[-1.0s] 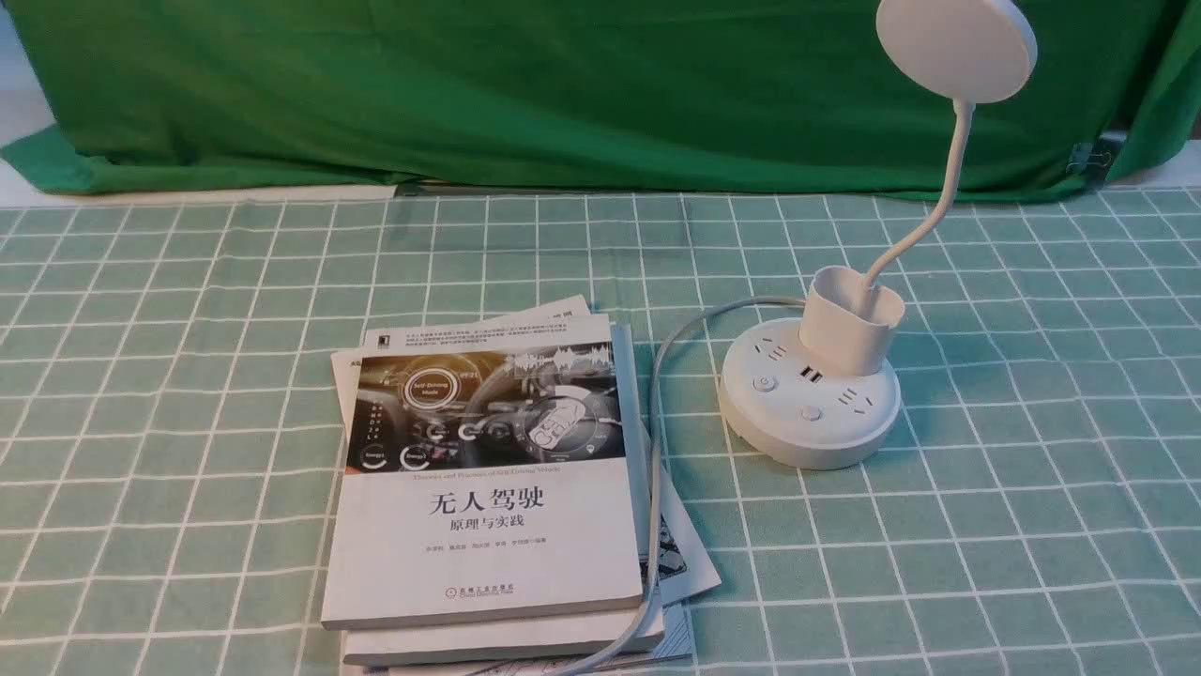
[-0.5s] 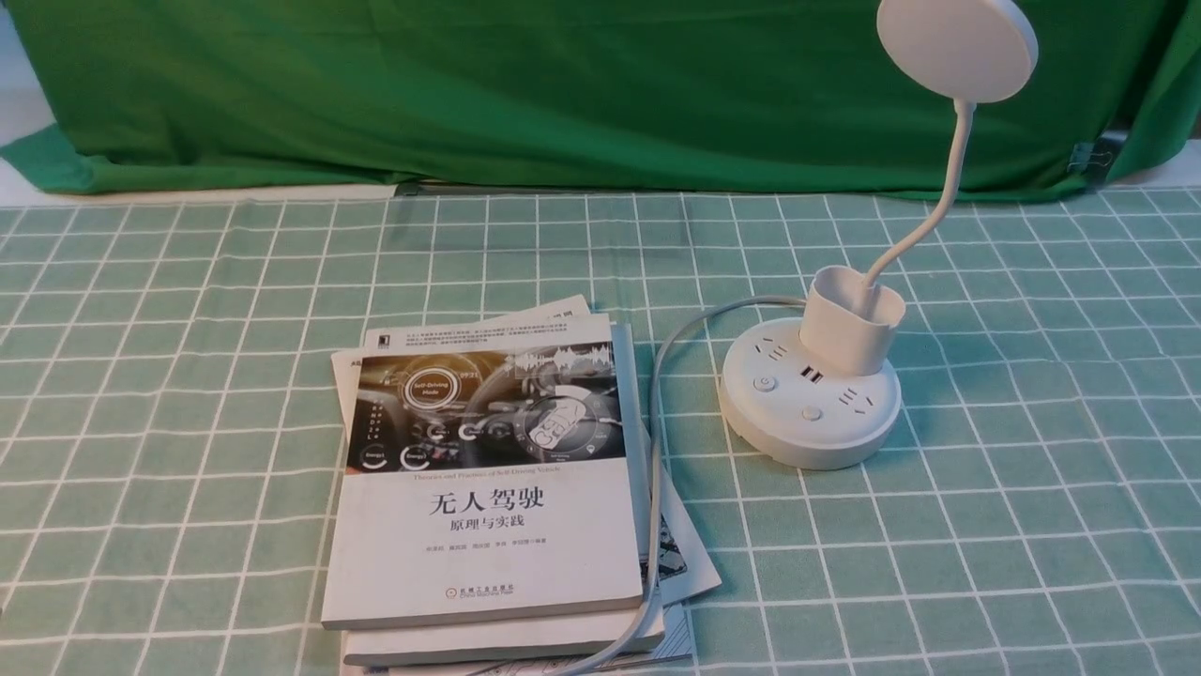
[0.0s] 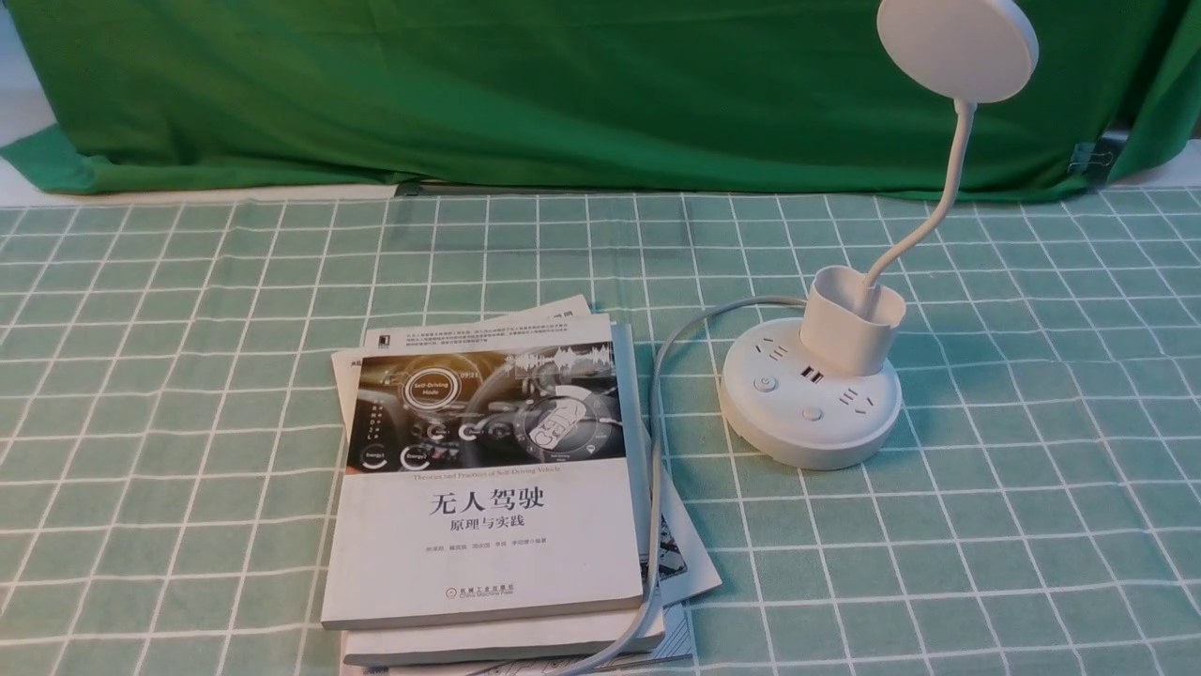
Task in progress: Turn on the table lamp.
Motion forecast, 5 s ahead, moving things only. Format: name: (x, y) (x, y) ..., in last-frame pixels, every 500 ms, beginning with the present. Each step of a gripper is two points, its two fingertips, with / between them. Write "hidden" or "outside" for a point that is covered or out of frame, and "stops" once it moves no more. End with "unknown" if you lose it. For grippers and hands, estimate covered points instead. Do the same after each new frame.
robot's right gripper: outside outside outside outside (987, 235)/(992, 233) (1009, 310)/(1013, 309) (841, 445)/(844, 444) (812, 364)/(815, 362) (805, 369)/(808, 367) (810, 395)/(813, 393) (811, 397)/(814, 396)

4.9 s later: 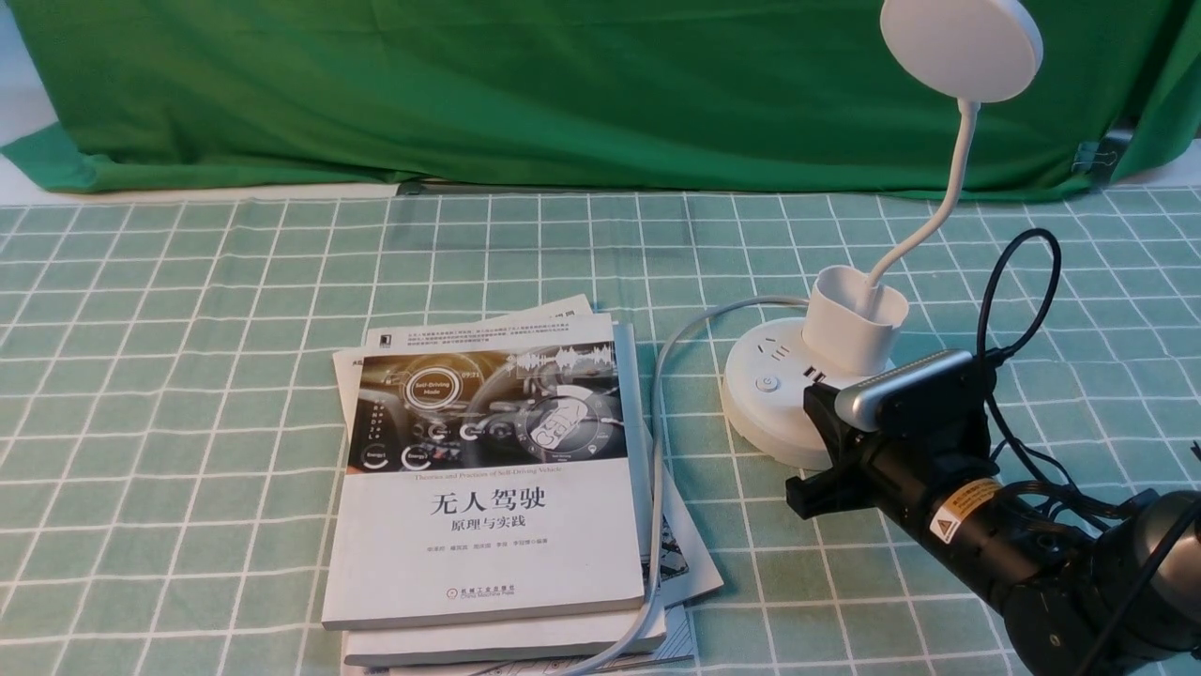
robot's right gripper: (811, 396)/(814, 394) (811, 404)/(814, 403) (830, 353)/(834, 352) (986, 310)/(992, 308) outside outside outside outside stops

